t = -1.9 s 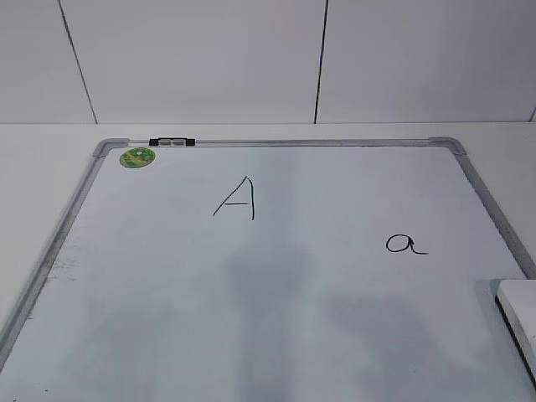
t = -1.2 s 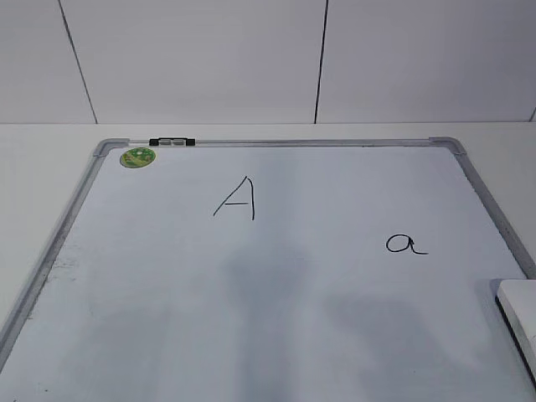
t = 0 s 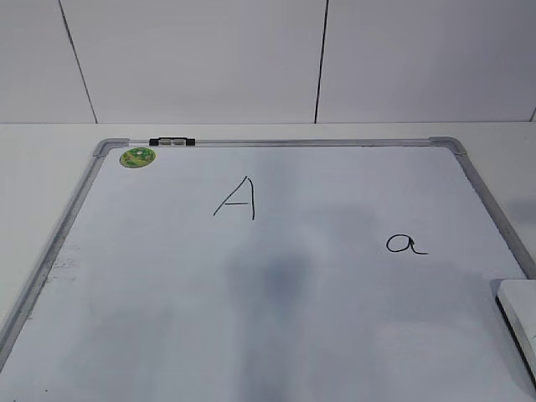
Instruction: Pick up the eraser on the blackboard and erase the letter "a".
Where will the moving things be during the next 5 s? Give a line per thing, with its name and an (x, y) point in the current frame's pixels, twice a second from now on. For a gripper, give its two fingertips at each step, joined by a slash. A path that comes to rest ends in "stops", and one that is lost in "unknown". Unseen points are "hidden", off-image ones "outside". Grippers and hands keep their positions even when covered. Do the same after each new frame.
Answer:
right gripper: outside outside outside outside outside outside (534, 328)/(534, 325) (526, 335)/(534, 331) (521, 338)/(534, 334) (518, 343)/(534, 339) (516, 348)/(534, 343)

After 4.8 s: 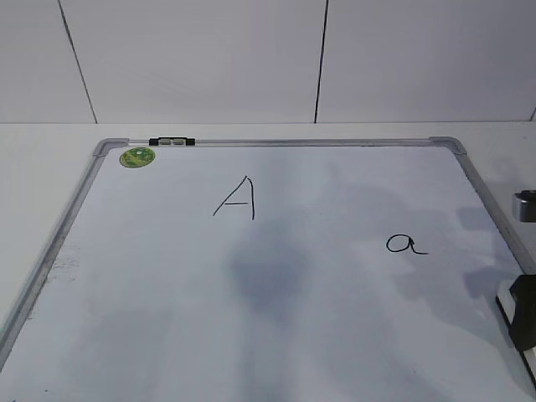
white eraser: (534, 333) (534, 333) (534, 334) (529, 314) (534, 296) (534, 285) stops
right gripper: (517, 348)/(534, 343) (516, 348)/(534, 343) (515, 348)/(534, 343) (506, 322)/(534, 317) (531, 312)/(534, 307) (534, 299)/(534, 294) stops

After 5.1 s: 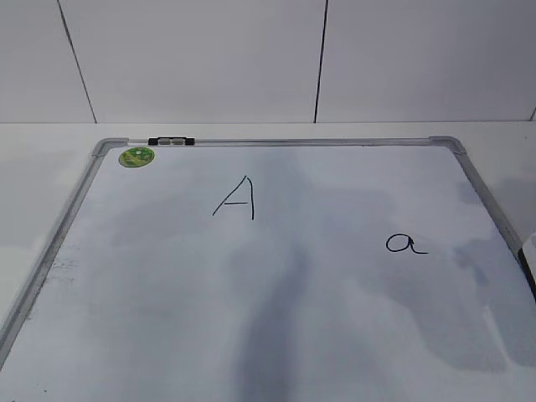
white eraser: (534, 286) (534, 286) (534, 286) (534, 284) (534, 282) (534, 282) (534, 277) (534, 262) (513, 256) (457, 237) (437, 242)
left gripper: outside (20, 236)/(0, 238) (37, 250)/(7, 254) (44, 264)/(17, 269) (46, 269)/(24, 273) (46, 270)/(33, 272) (47, 270)/(38, 271) stops
right gripper: (534, 299)/(534, 294) (534, 299)/(534, 294) (534, 299)/(534, 294) (534, 298)/(534, 293) (534, 296)/(534, 291) (534, 296)/(534, 291) (534, 292)/(534, 287) (524, 274)/(534, 268) (486, 260)/(533, 251) (428, 240)/(487, 228) (409, 247)/(465, 235)

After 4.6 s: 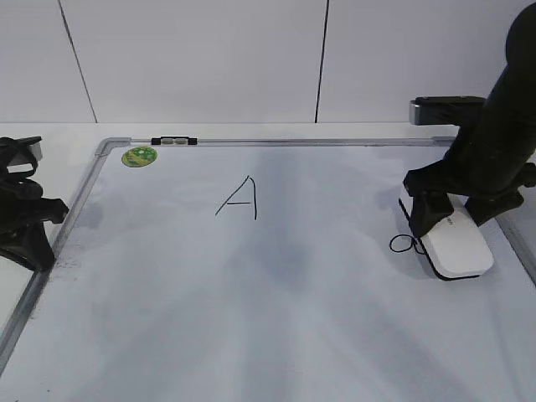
white eraser: (446, 232) (435, 245) (414, 252) (423, 250) (437, 245) (409, 254) (406, 256) (422, 251) (417, 235) (404, 209) (455, 196)
right gripper: (416, 235)/(477, 224) (406, 249)/(462, 237) (386, 257)/(441, 242) (394, 254)/(450, 240) (408, 249)/(465, 236) (381, 260)/(436, 241) (379, 263)/(433, 243) (394, 258)/(449, 240) (389, 241)/(445, 224) (375, 216)/(433, 195) (425, 200)/(486, 183)

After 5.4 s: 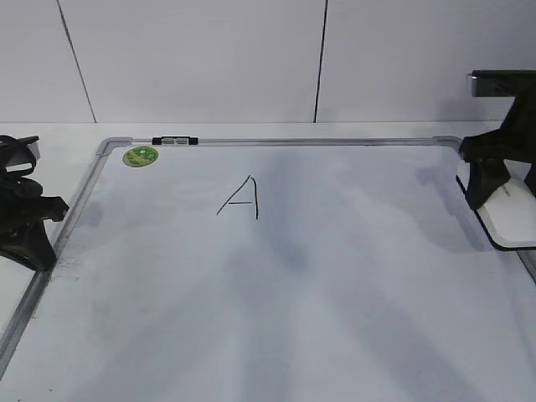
white eraser: (504, 205) (501, 217) (499, 223) (491, 230) stops
left gripper: (49, 270)/(40, 271) (49, 270)/(40, 271) (49, 270)/(40, 271) (49, 270)/(40, 271) (49, 270)/(40, 271) (50, 270)/(33, 273) (35, 249)/(18, 252) (5, 205)/(0, 209) outside outside outside
right gripper: (473, 208)/(534, 199) (470, 221)/(533, 212) (468, 226)/(531, 219) (464, 233)/(523, 226) (462, 222)/(520, 219) (468, 185)/(524, 183) (475, 153)/(530, 152) (488, 139)/(534, 139) outside outside outside

